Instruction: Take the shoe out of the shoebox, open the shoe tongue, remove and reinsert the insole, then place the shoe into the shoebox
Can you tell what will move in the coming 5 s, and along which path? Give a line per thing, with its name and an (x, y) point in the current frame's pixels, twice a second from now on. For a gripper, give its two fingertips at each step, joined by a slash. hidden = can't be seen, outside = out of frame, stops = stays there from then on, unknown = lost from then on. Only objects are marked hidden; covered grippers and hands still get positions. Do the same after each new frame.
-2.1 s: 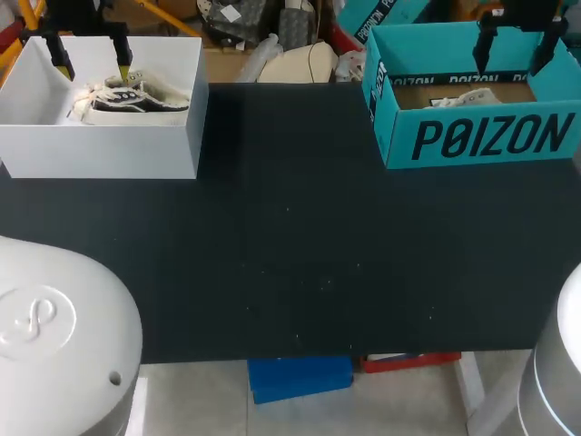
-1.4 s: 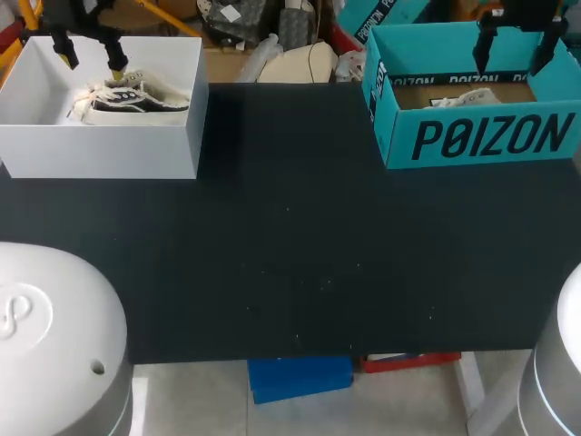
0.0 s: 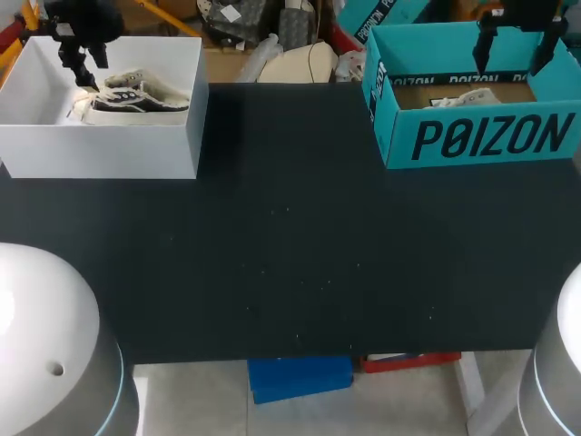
black and white canvas sneaker: (133, 101) (133, 101) (133, 101) (133, 101) (133, 101) (133, 101) (133, 101) (133, 100) (133, 89) (135, 48) (153, 21)
robot's left gripper: (104, 66)/(97, 88) (121, 76)/(114, 95) (131, 78)/(128, 99) (132, 75)/(128, 100) (129, 79)/(124, 95) (131, 87)/(128, 98) (132, 101)/(129, 111) (134, 110)/(131, 118) (133, 99)/(133, 100) (130, 52)/(130, 52) (152, 26)/(152, 27)

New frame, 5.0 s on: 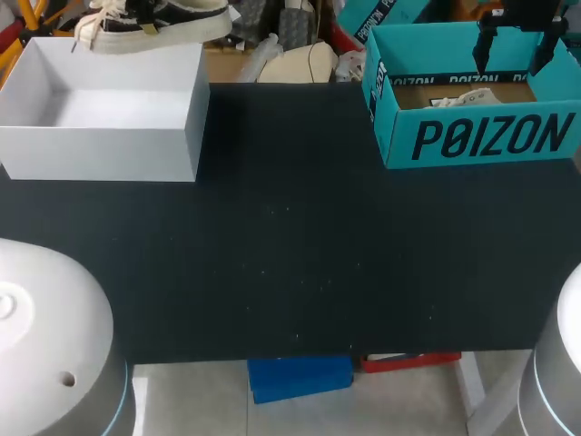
black and white canvas sneaker: (153, 21) (198, 78) (231, 152) (258, 170) (267, 184) (277, 199) (282, 207) stops
robot's left gripper: (152, 26)/(152, 27) (198, 89)/(198, 90) (233, 158)/(233, 160) (263, 187)/(263, 188) (280, 206)/(280, 207) (287, 215)/(286, 219) (296, 171)/(294, 204) (233, 115)/(228, 148) (198, 113)/(193, 145) stops
robot's right gripper: (481, 71)/(527, 70) (481, 71)/(527, 70) (481, 71)/(527, 70) (481, 71)/(527, 70) (481, 71)/(527, 70) (481, 71)/(527, 70) (481, 71)/(527, 70) (481, 71)/(527, 70) (481, 71)/(527, 70) (480, 70)/(526, 68) (389, 79)/(429, 61)

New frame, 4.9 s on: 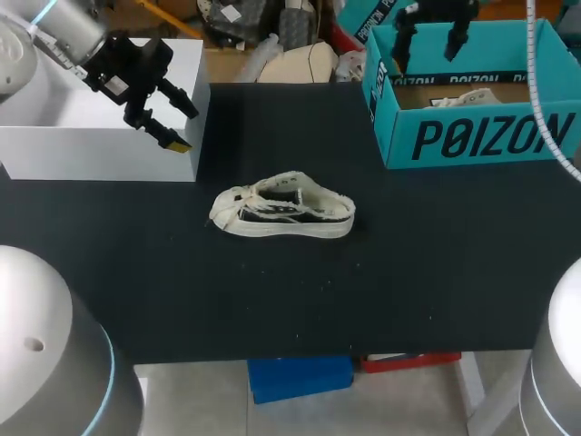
robot's right gripper: (402, 71)/(443, 58) (381, 91)/(408, 59) (330, 143)/(340, 106) (348, 138)/(343, 104) (345, 168)/(352, 131) (342, 195)/(346, 161) (335, 209)/(336, 175) (332, 222)/(332, 188) (330, 229)/(331, 195) (328, 231)/(330, 199) (327, 233)/(330, 206)

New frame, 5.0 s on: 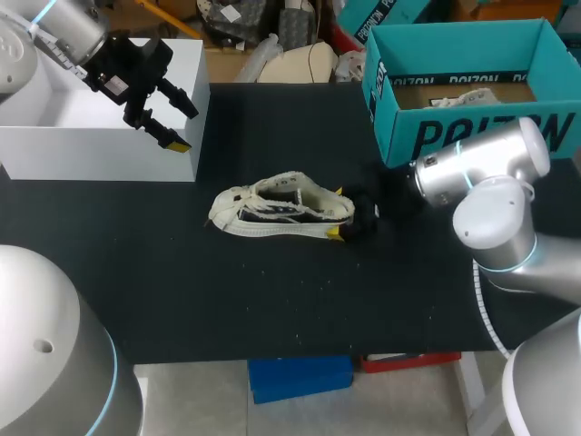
robot's left gripper: (196, 113)/(190, 145) (210, 118)/(207, 150) (246, 131)/(247, 168) (243, 130)/(250, 166) (234, 128)/(261, 155) (228, 131)/(267, 147) (242, 141)/(286, 150) (268, 167)/(310, 179) (272, 183)/(311, 198) (275, 190)/(292, 199) (289, 190)/(290, 190)

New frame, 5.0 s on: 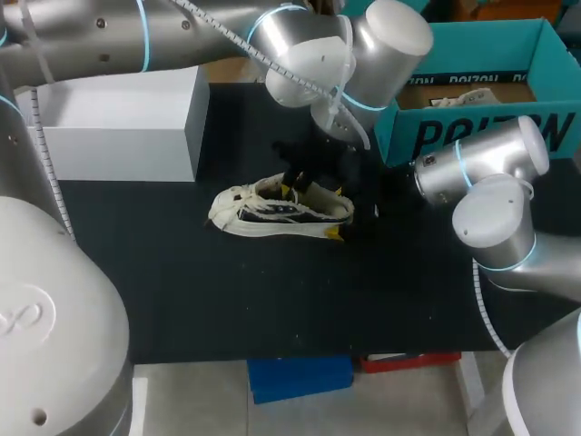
robot's left gripper: (289, 190)/(290, 190) (269, 172)/(270, 173) (224, 170)/(250, 177) (195, 174)/(239, 183) (184, 185)/(228, 194) (194, 187)/(236, 198) (222, 159)/(257, 169) (275, 167)/(277, 167) (279, 168)/(279, 168) (289, 159)/(289, 159) (293, 185)/(293, 185)

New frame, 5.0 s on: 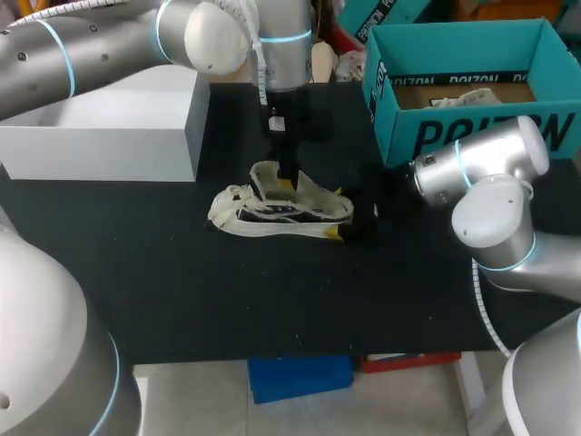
robot's left gripper: (293, 185)/(293, 185) (294, 205)/(294, 205) (296, 220)/(296, 220) (296, 222)/(296, 222) (296, 224)/(296, 225) (295, 219)/(294, 227) (292, 214)/(292, 224) (288, 215)/(288, 224) (283, 206)/(285, 216) (286, 208)/(286, 210) (287, 205)/(288, 207)

